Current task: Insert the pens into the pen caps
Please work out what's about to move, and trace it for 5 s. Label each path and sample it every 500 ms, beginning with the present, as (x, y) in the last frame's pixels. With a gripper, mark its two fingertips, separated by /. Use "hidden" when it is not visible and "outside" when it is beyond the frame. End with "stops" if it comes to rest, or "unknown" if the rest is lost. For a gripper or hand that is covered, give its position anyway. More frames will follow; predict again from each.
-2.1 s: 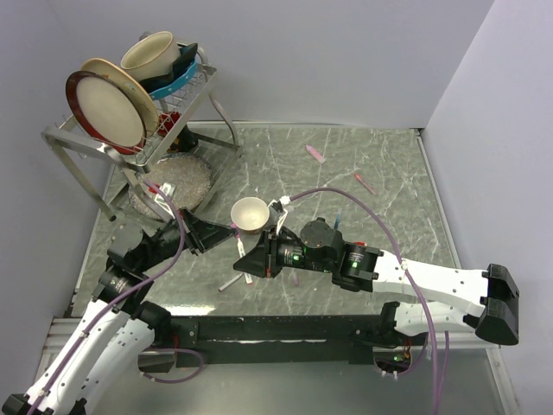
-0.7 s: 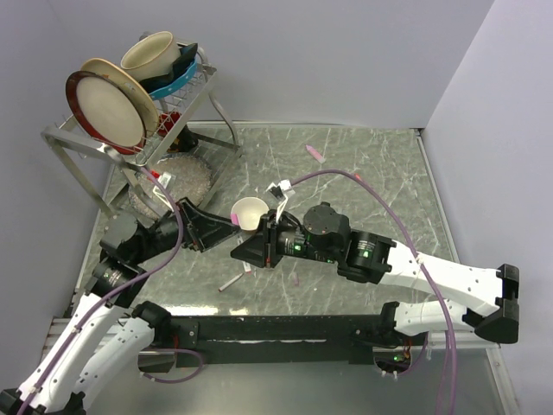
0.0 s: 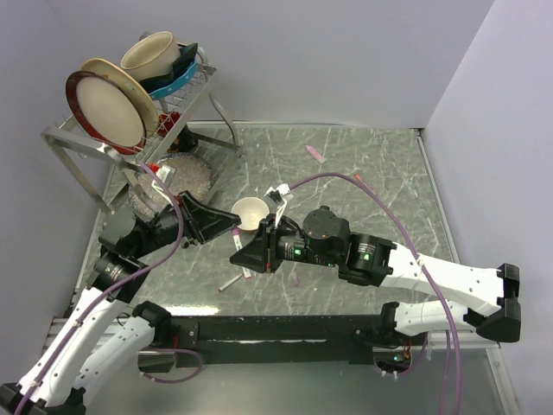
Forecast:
white pen with pink tip: (243, 256) (242, 256) (249, 247) (252, 242) (255, 242) (258, 245) (260, 243) (277, 229) (308, 205) (314, 221) (326, 229)
magenta pen cap: (235, 230) (233, 231) (233, 226) (236, 220) (242, 218) (246, 221) (247, 221) hidden hidden hidden hidden
robot's left gripper: (239, 216)/(240, 217) (236, 221)/(236, 221) (237, 216)/(237, 216) (235, 210)/(235, 210) (249, 208)/(249, 208) (253, 212)/(253, 212) (253, 211)/(254, 211) (250, 219)/(259, 221) (230, 232)/(250, 237) (235, 247)/(264, 253) (240, 256)/(266, 271)
robot's right gripper: (230, 259)/(233, 256) (229, 258)/(232, 255) (238, 247)/(241, 245) (238, 238)/(241, 236) (242, 238)/(245, 236) (244, 241)/(247, 239) (246, 237)/(249, 235) (268, 218)/(271, 217) (304, 202)/(308, 203) (314, 220)/(319, 221) (315, 221)/(324, 224)

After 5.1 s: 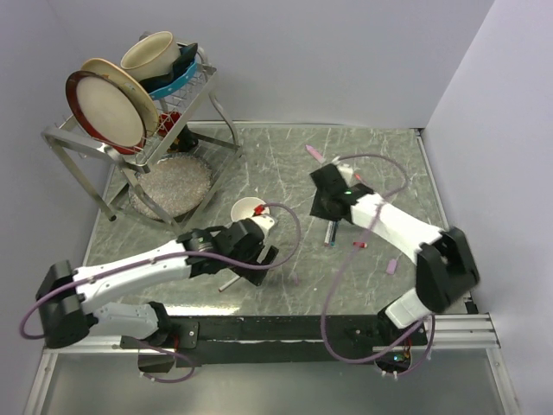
white pen with red tip: (231, 282) (231, 282) (231, 282) (231, 282) (229, 279) (242, 263) (255, 255) (267, 251) (276, 247) hidden (265, 232)
robot's left gripper: (241, 257)/(265, 273) (234, 257)/(250, 275) (226, 263)/(235, 276) (229, 273)/(235, 282) (232, 278)/(232, 279) (245, 265)/(245, 265) (274, 246)/(274, 246) (282, 244)/(282, 244) (282, 244)/(282, 244) (283, 245)/(285, 249) (279, 243)/(280, 243)
robot's right gripper: (316, 211)/(326, 214) (343, 194)/(352, 198) (353, 191)/(362, 195) (355, 191)/(364, 196) (361, 190)/(371, 195) (344, 206)/(353, 210) (311, 227)/(317, 229) (281, 232)/(288, 232) (280, 229)/(280, 229) (284, 220)/(284, 220) (287, 216)/(299, 216)

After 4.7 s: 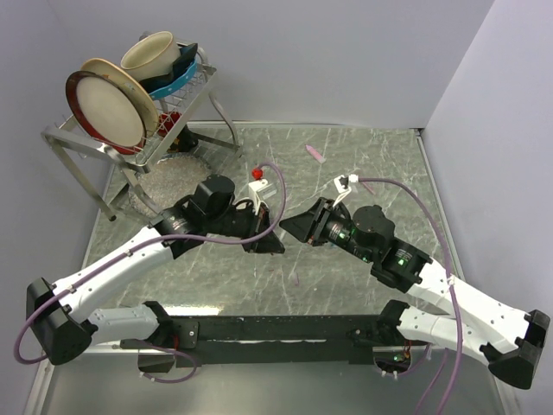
white pen with red tip: hidden (265, 232) (244, 237) (238, 241) (240, 244) (241, 245) (240, 243) (241, 244) (248, 253) stops
red pen cap: hidden (359, 245) (359, 245) (359, 245) (359, 245) (359, 245) (359, 246) (356, 235) (306, 201) (257, 218) (252, 229)
robot's left gripper: (284, 248)/(284, 248) (268, 240)/(268, 240) (245, 248)/(245, 248) (243, 247)/(243, 248) (245, 249)/(245, 250) (246, 250)/(246, 250) (246, 250)/(247, 250) (246, 250)/(247, 250) (253, 259)/(254, 259) stops
robot's right gripper: (280, 221)/(286, 222) (311, 198)/(327, 197) (356, 212)/(369, 216) (366, 216)/(371, 229) (362, 232)/(365, 246) (363, 238)/(365, 251) (364, 246)/(364, 248) (365, 234)/(365, 235) (307, 191)/(308, 192) (258, 205)/(259, 205) (251, 220)/(253, 220)

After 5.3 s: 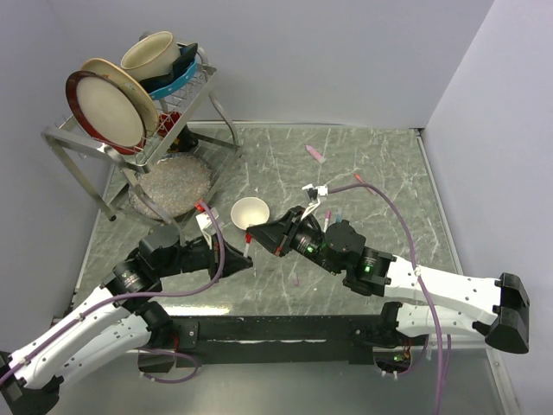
white pen with red tip: (245, 254) (245, 253) (245, 252) (245, 251) (245, 256) (247, 263) (251, 261) (249, 255) (248, 240) (267, 227) (304, 230)
red pen cap: (248, 237) (249, 235) (250, 233) (250, 232) (248, 239) (251, 247) (256, 245) (252, 238) (251, 224) (270, 210) (306, 215)
robot's left gripper: (252, 261)/(252, 261) (252, 260)/(252, 260) (251, 259)/(251, 260) (251, 259)/(251, 259) (251, 261)/(251, 262) (252, 270)/(253, 270) (256, 266)/(256, 267) (255, 260)/(255, 260) (254, 250)/(254, 250) (247, 219)/(257, 235) (230, 229)/(249, 244)
robot's right gripper: (249, 228)/(251, 227) (251, 224)/(253, 223) (252, 223)/(254, 222) (251, 221)/(253, 221) (248, 230)/(250, 229) (250, 242)/(253, 241) (256, 240)/(258, 240) (252, 236)/(254, 236) (247, 222)/(249, 222) (266, 196)/(268, 196) (309, 211)/(312, 211)

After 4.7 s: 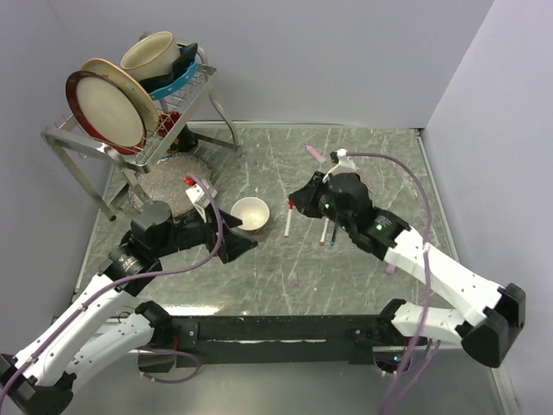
white pen with red tip: (289, 221) (309, 234) (303, 232) (303, 231) (303, 231) (303, 231) (303, 231) (303, 231) (303, 231) (303, 231) hidden
red pen cap: (290, 204) (311, 219) (305, 218) (306, 217) (306, 217) (306, 217) (306, 217) (306, 217) hidden hidden hidden
slim pink pen with orange tip: (364, 183) (364, 183) (364, 183) hidden (363, 184) (363, 185) (356, 187) (326, 200) (279, 222) (259, 226) (252, 230)
robot's left gripper: (241, 222)/(257, 240) (221, 223)/(243, 238) (218, 221)/(241, 235) (217, 221)/(240, 235) (216, 220)/(239, 234) (217, 221)/(240, 234) (216, 221)/(239, 236) (231, 224)/(248, 233) (256, 235)/(264, 240) (263, 234)/(266, 235) (257, 240)/(257, 240)
robot's right gripper: (292, 196)/(294, 197) (308, 215)/(311, 215) (302, 213)/(311, 215) (337, 182)/(353, 184) (352, 175)/(368, 174) (354, 180)/(365, 179) (360, 181)/(360, 181) (325, 189)/(325, 189) (275, 212)/(275, 212) (260, 215)/(260, 215) (265, 221)/(274, 223)

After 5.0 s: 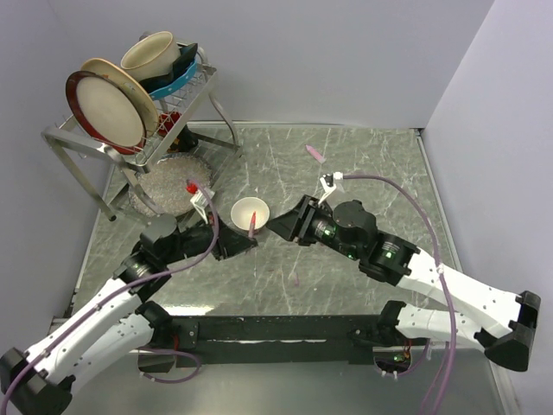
slim pink pen with orange tip: (251, 231) (230, 237) (226, 235) (225, 236) (226, 237) (231, 241) (232, 243) (232, 243) (232, 243) (232, 245) (233, 250)
translucent pink pen cap: (296, 279) (296, 279) hidden hidden hidden (249, 208) (238, 198) (237, 208) (237, 215) (236, 219) (238, 224)
robot's left gripper: (256, 241)/(256, 241) (233, 245)/(234, 245) (231, 244)/(232, 244) (231, 244)/(231, 245) (231, 245)/(231, 245) (236, 250)/(236, 251) (236, 252)/(237, 252) (236, 252)/(236, 252) (236, 252)/(236, 252) (236, 253)/(236, 253) (241, 256)/(241, 256)
robot's right gripper: (267, 222)/(275, 224) (282, 272)/(293, 272) (291, 280)/(302, 280) (290, 278)/(295, 277) (286, 270)/(290, 269) (246, 207)/(248, 208) (236, 199)/(238, 200) (234, 211)/(236, 211) (235, 218)/(237, 218) (233, 224)/(235, 224) (236, 229)/(239, 228)

